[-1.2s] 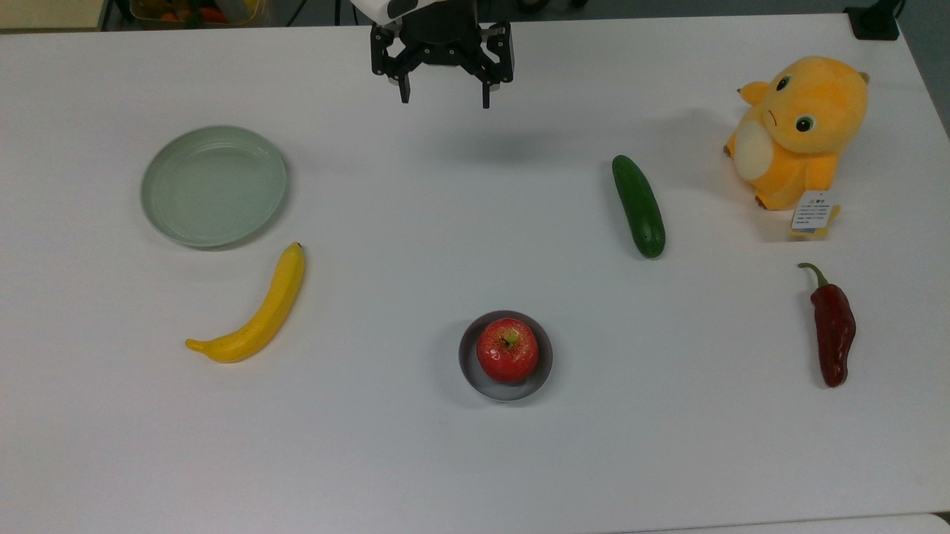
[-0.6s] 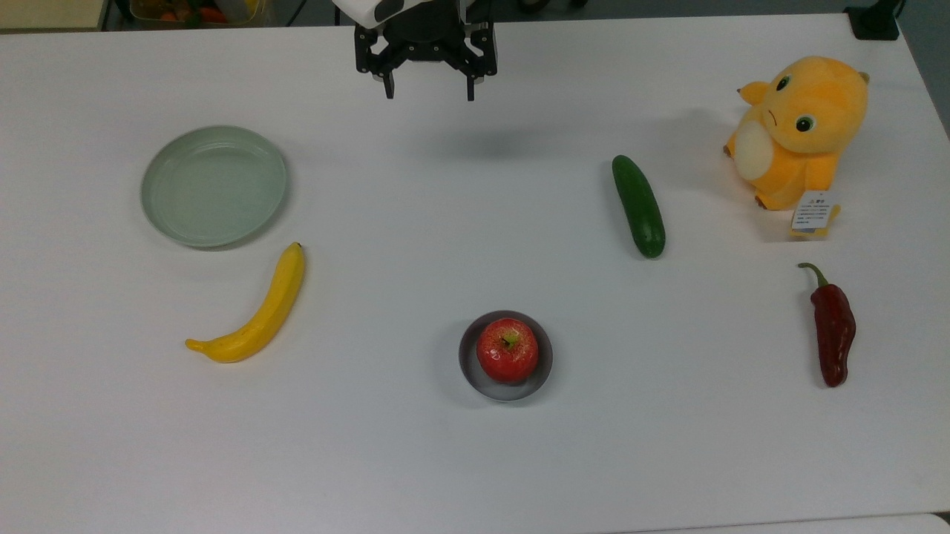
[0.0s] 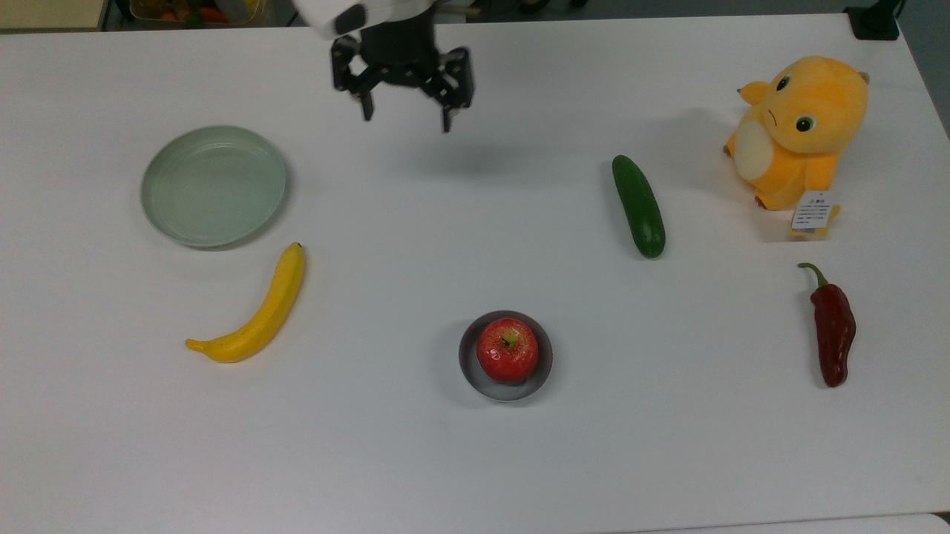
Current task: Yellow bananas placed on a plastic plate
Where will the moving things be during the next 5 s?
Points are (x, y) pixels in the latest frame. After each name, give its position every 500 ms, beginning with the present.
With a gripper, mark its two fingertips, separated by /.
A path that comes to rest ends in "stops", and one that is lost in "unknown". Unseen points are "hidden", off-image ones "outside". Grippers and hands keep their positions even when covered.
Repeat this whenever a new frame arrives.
yellow banana: (263, 319) (263, 319) (263, 319) (263, 319) (260, 317) (250, 313) (232, 308) (218, 256) (214, 201) (203, 171) (206, 184)
gripper: (373, 115)/(445, 125) (280, 174)/(341, 198) (251, 227)/(309, 254) (245, 265)/(298, 297) (250, 282)/(294, 311) (262, 300)/(277, 310) (241, 298)/(256, 309) (218, 247)/(234, 257) (225, 188)/(242, 198) (209, 155)/(225, 165) (190, 139)/(237, 168)

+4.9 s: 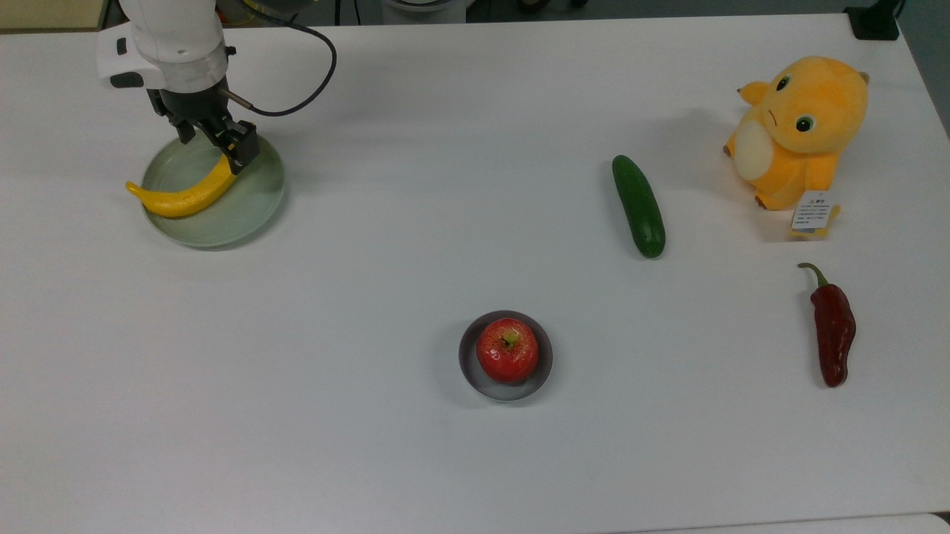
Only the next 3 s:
gripper: (192, 141)/(235, 168) (196, 128)/(254, 159) (305, 97)/(375, 118) (392, 85)/(464, 98) (408, 87)/(480, 97) (409, 87)/(482, 97) (399, 87)/(471, 98)

